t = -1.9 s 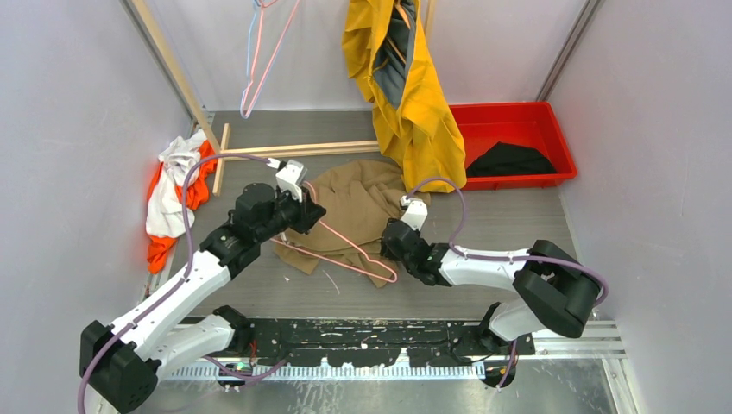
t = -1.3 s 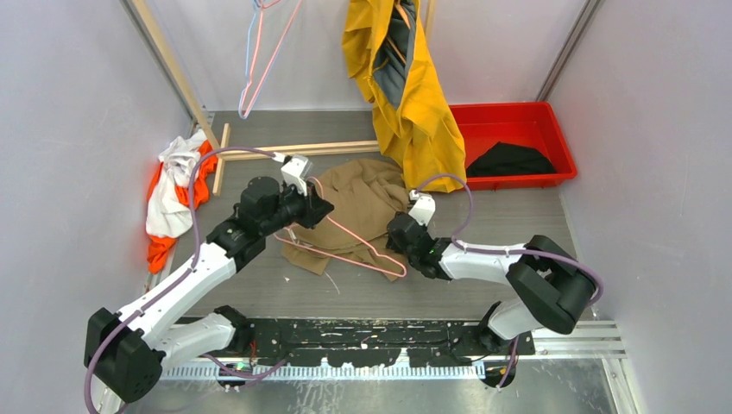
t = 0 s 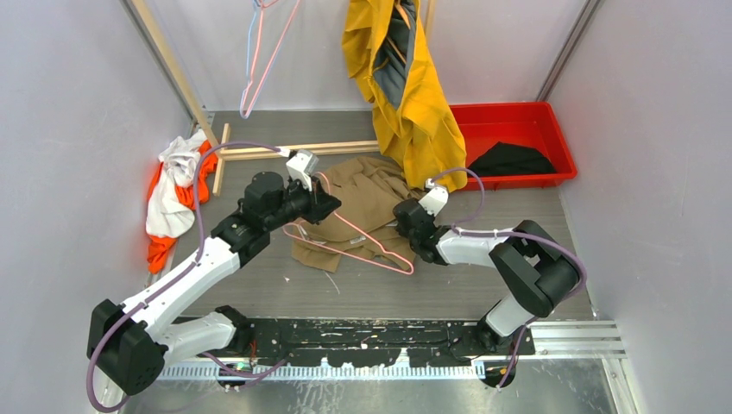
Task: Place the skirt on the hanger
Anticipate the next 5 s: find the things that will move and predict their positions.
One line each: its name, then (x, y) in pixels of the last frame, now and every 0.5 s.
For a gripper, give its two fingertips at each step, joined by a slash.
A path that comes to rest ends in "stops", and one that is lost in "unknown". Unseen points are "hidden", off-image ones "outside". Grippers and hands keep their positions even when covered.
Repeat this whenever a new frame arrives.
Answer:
pink wire hanger: (340, 228) (333, 225) (327, 222) (318, 221) (310, 224) (312, 226) (314, 229) (318, 230) (321, 231) (321, 231) (326, 234)
brown skirt: (359, 214) (361, 216) (363, 217) (365, 225) stops
robot's left gripper: (338, 200)/(340, 201) (334, 197)/(336, 197) (320, 193)/(322, 194) (305, 178)/(307, 178) (305, 191)/(308, 192) (310, 194)/(312, 195) (311, 195)/(313, 195) (313, 195)/(315, 196) (319, 197)/(321, 197) stops
robot's right gripper: (404, 219)/(408, 221) (408, 213)/(409, 213) (408, 221)/(409, 221) (395, 230)/(396, 229) (394, 258)/(394, 257) (391, 268)/(396, 267) (384, 257)/(395, 254) (387, 249)/(401, 246) (386, 248)/(396, 246) (391, 248)/(394, 247) (395, 244)/(395, 244)

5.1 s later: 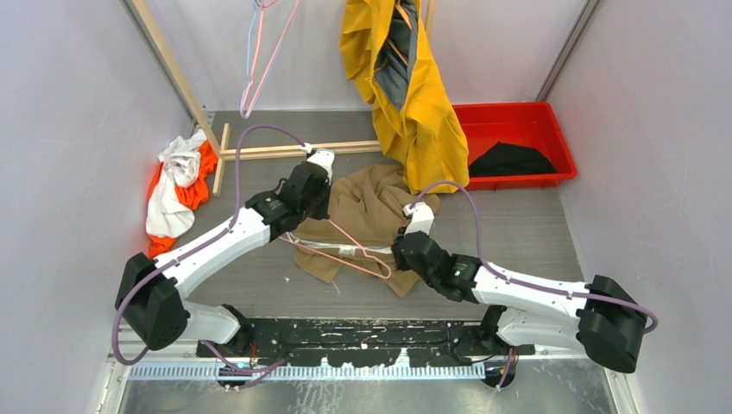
pink wire hanger: (328, 236) (330, 232) (324, 236) (323, 235) (321, 231) (319, 228) (319, 226) (319, 223) (322, 225) stops
robot's right gripper: (394, 247)/(394, 247) (397, 255)/(398, 255) (405, 258)/(409, 258) (390, 259)/(394, 258) (373, 278)/(379, 276) (375, 268)/(382, 266) (377, 278)/(388, 274) (377, 271)/(386, 269) (376, 268)/(386, 266) (367, 279)/(382, 272) (370, 280)/(381, 275)

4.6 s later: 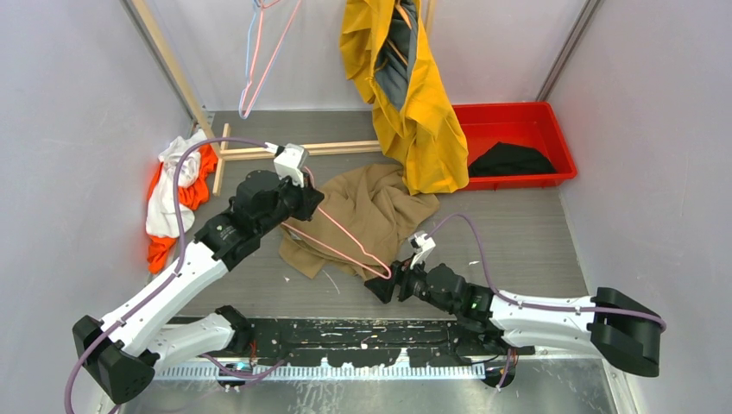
pink wire hanger: (325, 226) (325, 226) (325, 226) (323, 233) (321, 240) (322, 243) (323, 246) (327, 240) (331, 235) (333, 226) (333, 217)
robot's left gripper: (322, 194)/(324, 195) (323, 195)/(325, 195) (320, 195)/(322, 195) (316, 199)/(318, 200) (319, 205)/(321, 207) (320, 209)/(322, 210) (321, 209)/(323, 211) (323, 210)/(324, 212) (331, 200)/(333, 201) (330, 194)/(331, 195) (332, 181)/(334, 182)
robot's right gripper: (366, 281)/(383, 273) (368, 278)/(378, 274) (365, 266)/(375, 265) (367, 262)/(379, 261) (366, 263)/(384, 255) (377, 273)/(393, 261) (377, 268)/(391, 258) (385, 250)/(387, 249) (399, 234)/(400, 234) stops

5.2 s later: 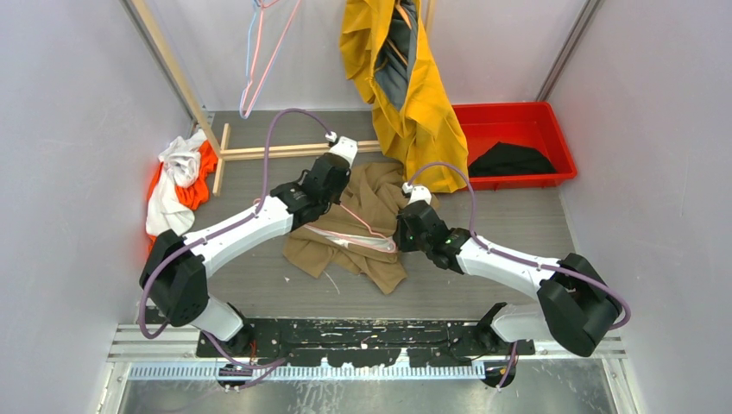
pink wire hanger: (332, 217) (328, 221) (324, 225) (317, 231) (320, 229) stops
robot's right gripper: (395, 237)/(397, 237) (396, 237)/(397, 237) (395, 239)/(397, 238) (396, 241)/(397, 241) (395, 239)/(400, 239) (396, 247)/(406, 245) (379, 252)/(384, 249) stops

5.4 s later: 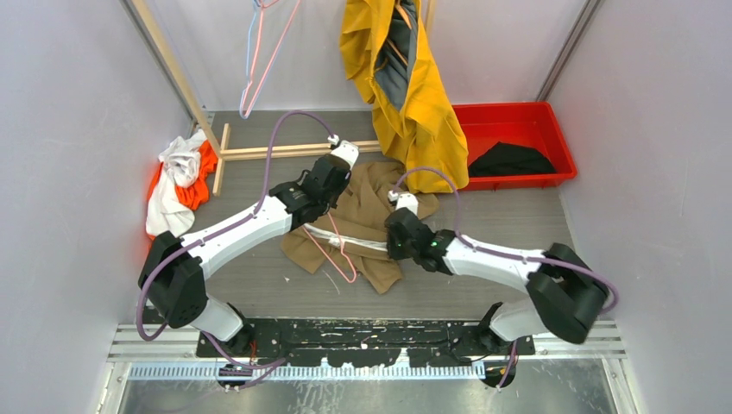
brown skirt: (356, 223) (360, 227) (366, 235) stops
robot's right gripper: (390, 246)/(390, 246) (393, 250)/(393, 250) (397, 246)/(397, 246) (384, 254)/(386, 253) (379, 256)/(382, 254) (376, 284)/(386, 281) stops

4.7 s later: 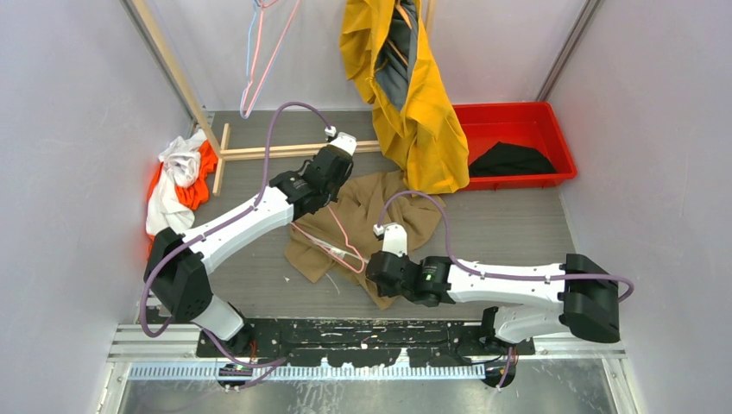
pink wire hanger: (323, 223) (323, 223) (323, 223) (323, 223) (323, 223) (323, 224) (327, 226) (325, 221) (324, 217) (323, 212) (326, 209)
robot's right gripper: (378, 282)/(389, 279) (379, 278)/(390, 275) (378, 270)/(389, 267) (381, 263)/(391, 261) (383, 260)/(388, 259) (392, 258)/(392, 258) (395, 258)/(395, 258) (392, 258)/(392, 258) (387, 252)/(387, 252) stops

